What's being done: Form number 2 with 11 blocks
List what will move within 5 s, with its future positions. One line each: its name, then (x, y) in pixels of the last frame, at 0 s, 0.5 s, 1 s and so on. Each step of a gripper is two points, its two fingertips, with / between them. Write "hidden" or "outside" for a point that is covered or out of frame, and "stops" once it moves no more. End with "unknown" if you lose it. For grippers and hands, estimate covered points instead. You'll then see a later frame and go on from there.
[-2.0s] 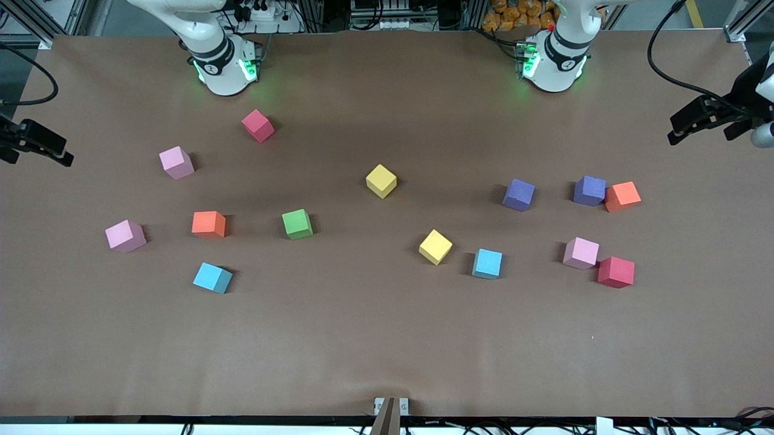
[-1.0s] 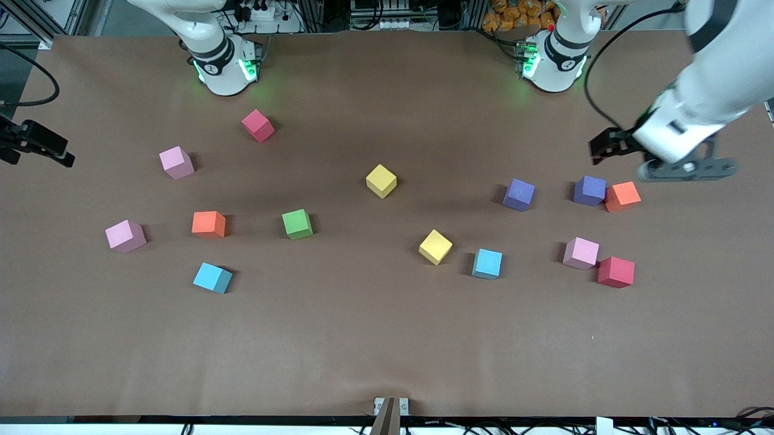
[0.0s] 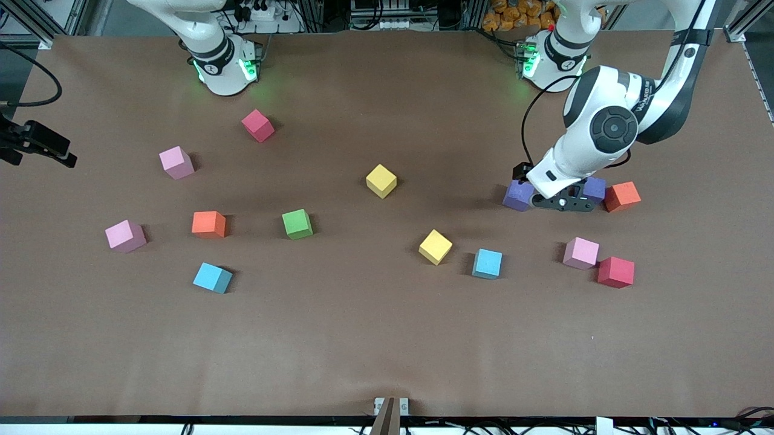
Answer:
robot's left gripper: (521, 182)/(557, 185) (525, 184)/(561, 187) (526, 185)/(562, 188) (525, 185)/(561, 188) (522, 187)/(557, 191) (513, 189)/(547, 193) (507, 187)/(539, 193) stops
robot's right gripper: (24, 161)/(74, 164) (27, 162)/(77, 164) (28, 162)/(78, 164) (44, 172)/(93, 173) (78, 209)/(122, 209) (98, 239)/(139, 240) (115, 253)/(154, 253) (128, 252)/(167, 251) (127, 254)/(167, 253) (126, 260)/(165, 259) (134, 266)/(173, 265)

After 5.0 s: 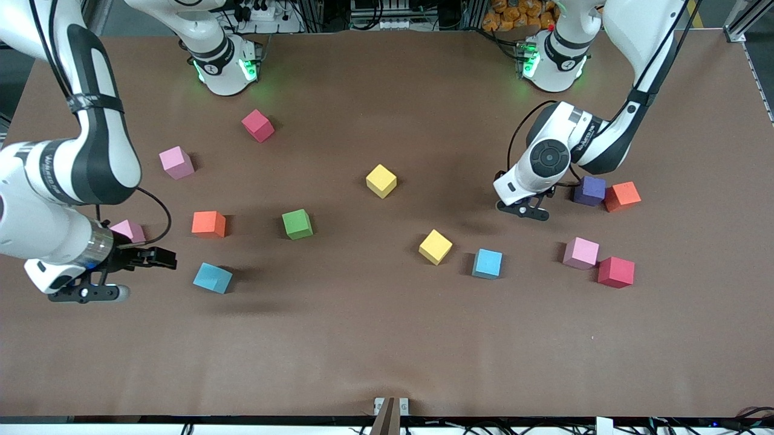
purple block: hidden hidden hidden hidden hidden hidden hidden (516, 208) (514, 214) (506, 215) (491, 208)
robot's left gripper: (504, 186)/(536, 193) (504, 187)/(536, 194) (505, 191)/(536, 199) (504, 190)/(535, 198) (509, 190)/(531, 195) (509, 194)/(528, 196) (505, 202)/(526, 202) (508, 202)/(530, 201) (505, 214)/(527, 209) (499, 214)/(520, 207) (481, 205)/(502, 198)
robot's right gripper: (136, 267)/(174, 266) (197, 273)/(236, 263) (285, 244)/(319, 226) (333, 211)/(364, 195) (357, 185)/(387, 171) (367, 167)/(399, 171) (367, 161)/(393, 179) (369, 169)/(393, 186) (368, 169)/(392, 186) (367, 170)/(391, 187) (373, 176)/(388, 186)

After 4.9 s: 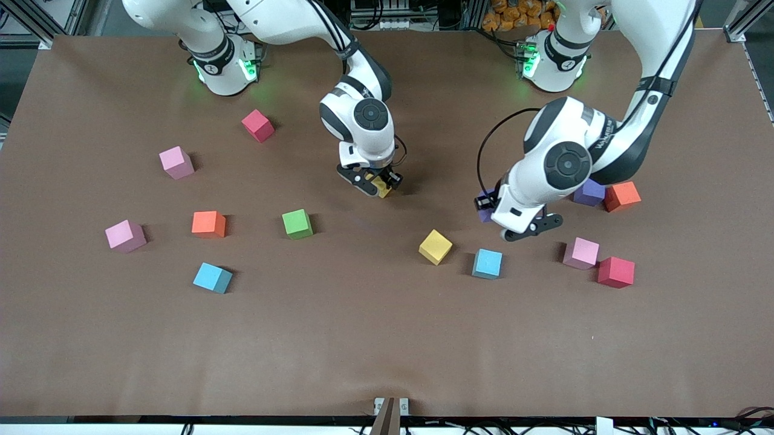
purple block: (492, 209) (479, 201) hidden hidden (415, 167) (407, 148) (391, 132) stops
yellow block: (381, 181) (380, 193) (342, 225) (311, 247) (297, 253) (294, 252) (297, 248) (300, 243) (294, 234) (291, 226) (305, 212)
robot's left gripper: (483, 207)/(504, 200) (468, 198)/(489, 192) (457, 194)/(478, 190) (444, 191)/(465, 187) (406, 167)/(426, 164) (391, 142)/(410, 140) (379, 127)/(397, 125) (379, 130)/(396, 128) (375, 129)/(394, 127) (369, 130)/(397, 127) (374, 132)/(404, 128)
robot's right gripper: (372, 175)/(389, 186) (372, 186)/(389, 196) (345, 215)/(360, 227) (304, 240)/(316, 255) (289, 244)/(300, 260) (287, 243)/(300, 258) (290, 240)/(304, 253) (293, 235)/(308, 248) (287, 224)/(302, 238) (282, 216)/(298, 230) (296, 201)/(312, 214)

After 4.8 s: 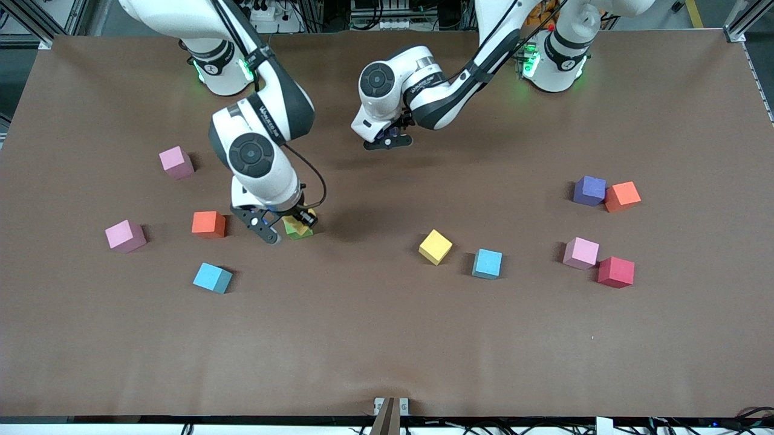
yellow block: (300, 219) (317, 197) (344, 174) (368, 149) hidden hidden (356, 117) (353, 120) (354, 127) (357, 132) (360, 133)
robot's left gripper: (372, 131)/(402, 127) (387, 151)/(418, 144) (428, 200)/(458, 185) (483, 237)/(508, 215) (498, 249)/(524, 228) (503, 264)/(520, 235) (498, 273)/(508, 241) (503, 277)/(514, 245) (505, 277)/(516, 246) (506, 277)/(512, 244) (505, 276)/(509, 243)
robot's right gripper: (290, 209)/(306, 222) (303, 187)/(320, 198) (336, 165)/(355, 172) (363, 142)/(383, 148) (358, 140)/(378, 140) (340, 138)/(359, 130) (345, 118)/(357, 104) (348, 127)/(352, 109) (351, 134)/(352, 118) (354, 142)/(354, 126) (358, 140)/(359, 124)

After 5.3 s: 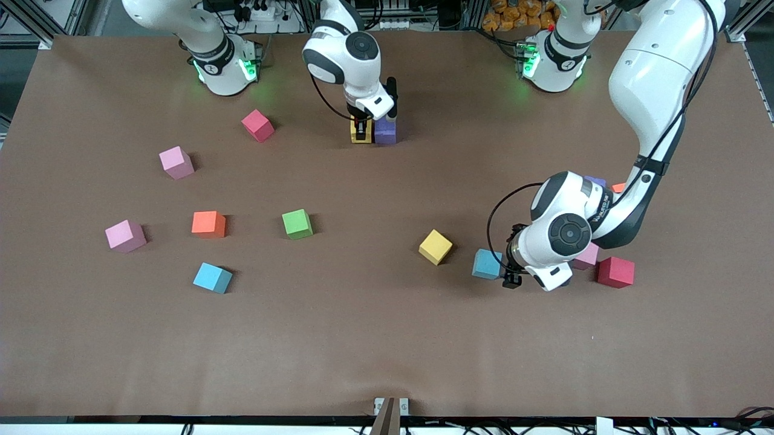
robot's left gripper: (505, 276)/(509, 243) (504, 279)/(508, 246) (505, 279)/(507, 246) (505, 279)/(506, 246) (504, 279)/(505, 245) (504, 279)/(504, 245) (503, 279)/(503, 246) (501, 280)/(502, 246) (491, 276)/(493, 243) stops
robot's right gripper: (360, 137)/(360, 122) (365, 133)/(365, 117) (364, 135)/(364, 119) (363, 136)/(365, 119) (364, 138)/(367, 113) (365, 136)/(367, 111) (363, 130)/(368, 105) (359, 126)/(372, 101) (348, 163)/(374, 140) (295, 221)/(327, 205) (282, 230)/(315, 216)

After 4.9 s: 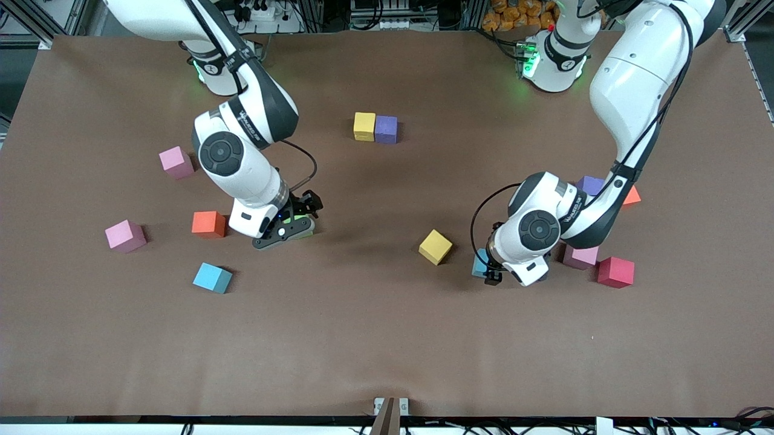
light blue block: (487, 263) (487, 263) (487, 262) (487, 259) (487, 254) (479, 234) (457, 198) (436, 163) (426, 143) (421, 134) (415, 127)
robot's left gripper: (487, 274)/(491, 242) (486, 274)/(490, 242) (485, 275)/(489, 243) (485, 272)/(488, 247) (486, 270)/(489, 250) (478, 245)/(480, 224) (455, 208)/(456, 188) (433, 170)/(433, 151) (426, 154)/(426, 135) (419, 143)/(420, 125) (414, 136)/(413, 118)

